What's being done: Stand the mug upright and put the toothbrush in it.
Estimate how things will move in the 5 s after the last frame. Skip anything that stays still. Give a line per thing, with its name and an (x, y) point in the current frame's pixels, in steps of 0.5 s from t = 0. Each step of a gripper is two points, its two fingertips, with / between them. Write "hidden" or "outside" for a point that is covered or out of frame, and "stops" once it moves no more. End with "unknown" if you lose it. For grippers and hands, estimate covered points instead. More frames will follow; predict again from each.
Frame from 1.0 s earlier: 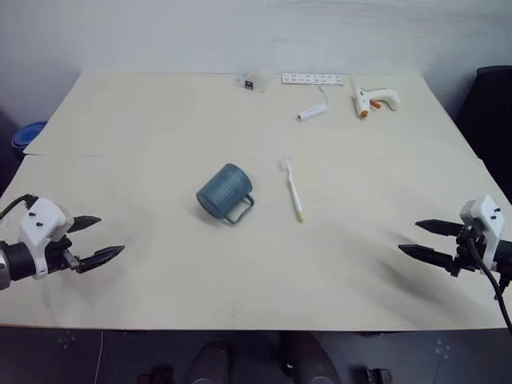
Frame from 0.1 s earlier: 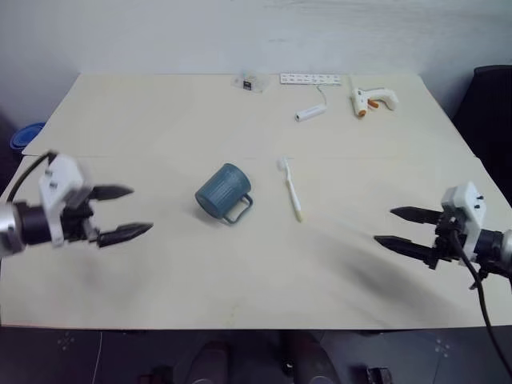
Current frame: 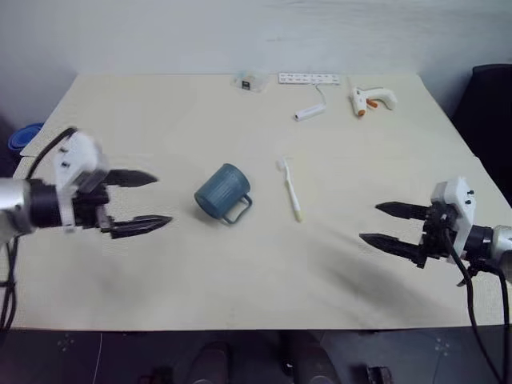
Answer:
blue mug: (225, 193) (226, 190) (225, 182) (224, 171) (231, 173) (228, 173) (216, 168) (214, 170) (230, 149) (251, 176) (233, 181)
left gripper: (173, 218)/(158, 179) (211, 233)/(200, 199) (240, 239)/(230, 209) (246, 228)/(234, 199) (268, 223)/(253, 196) (262, 207)/(242, 183) (245, 199)/(226, 177) (237, 183)/(224, 170) (250, 159)/(241, 150) (263, 187)/(254, 186) (241, 220)/(227, 202)
right gripper: (358, 234)/(374, 206) (334, 245)/(350, 212) (315, 253)/(330, 217) (317, 253)/(332, 217) (319, 253)/(334, 217) (320, 255)/(335, 218) (319, 251)/(334, 214) (317, 250)/(332, 212) (316, 246)/(331, 206) (314, 228)/(330, 193) (304, 217)/(323, 187)

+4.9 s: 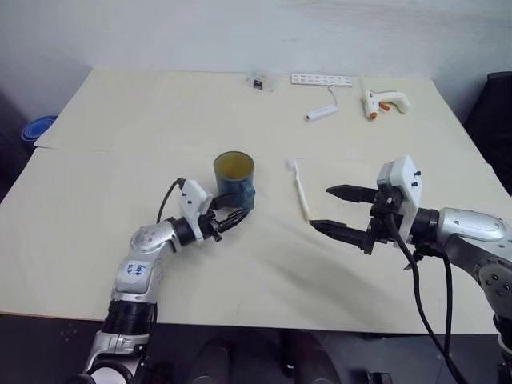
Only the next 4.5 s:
blue mug: (235, 181) (222, 181) (218, 182) (211, 182) (206, 183) (201, 183) (193, 185) (193, 185) (196, 184) (208, 181)
white toothbrush: (300, 190) (289, 187) (285, 187) (277, 184) (199, 88) (199, 114) (193, 116) (174, 121) (183, 152) (193, 154)
left gripper: (250, 209)/(237, 195) (202, 266)/(186, 231) (179, 272)/(174, 221) (183, 265)/(177, 214) (134, 219)/(111, 183) (124, 217)/(99, 181) (123, 215)/(98, 179) (124, 215)/(100, 178) (128, 217)/(104, 180) (137, 226)/(114, 189)
right gripper: (309, 222)/(326, 190) (287, 194)/(310, 174) (266, 188)/(289, 177) (269, 184)/(278, 178) (187, 86)/(197, 82) (190, 113)/(198, 110) (183, 112)/(192, 109) (163, 115)/(175, 109) (172, 132)/(192, 118) (218, 160)/(233, 134)

